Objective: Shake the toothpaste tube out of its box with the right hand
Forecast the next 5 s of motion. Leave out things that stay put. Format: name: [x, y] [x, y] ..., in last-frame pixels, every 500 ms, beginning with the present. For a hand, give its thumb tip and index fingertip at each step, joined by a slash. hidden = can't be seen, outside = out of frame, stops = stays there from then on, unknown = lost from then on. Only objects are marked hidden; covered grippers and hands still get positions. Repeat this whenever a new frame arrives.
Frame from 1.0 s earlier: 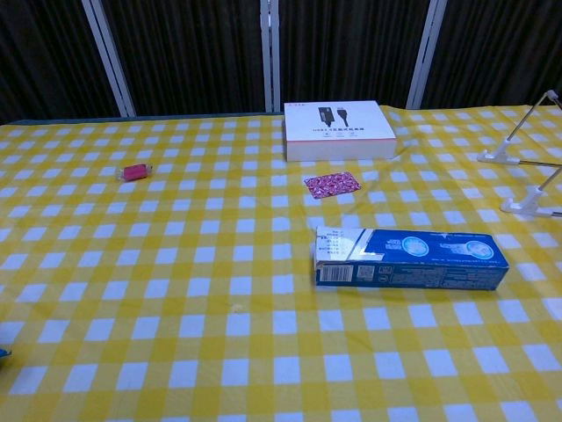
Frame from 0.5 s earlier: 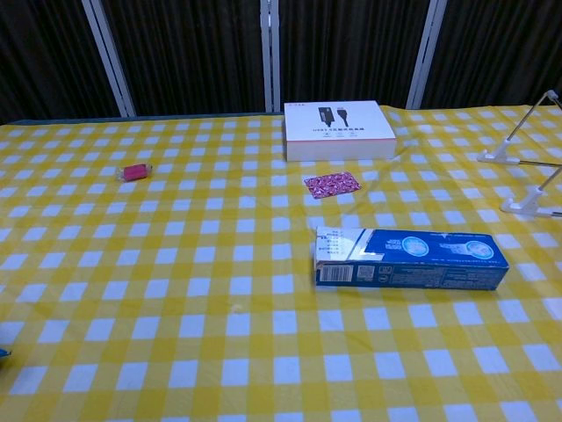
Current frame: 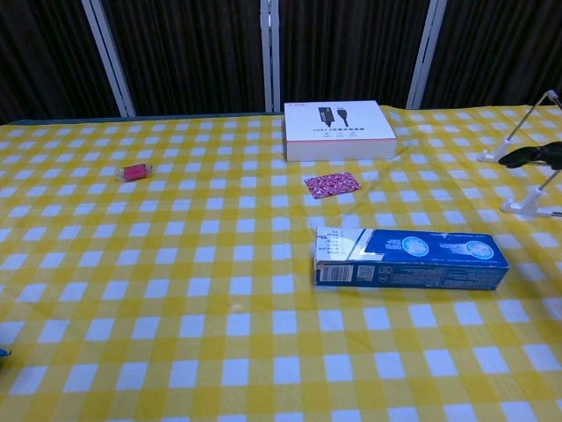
blue toothpaste box: [409, 258] [409, 258] [404, 251] [400, 200] [410, 98] [393, 26] [415, 15] [426, 23] [428, 139] [399, 258] [404, 266]
blue and white toothpaste tube: hidden hidden hidden hidden hidden hidden [325, 180] [312, 187] [303, 186] stops
right robot hand: [560, 242]/[499, 162] [485, 286]/[421, 209] [455, 272]/[412, 219] [446, 223]/[411, 175] [464, 108]/[410, 61] outside outside outside [482, 143]/[429, 105] [486, 213]/[403, 126] outside

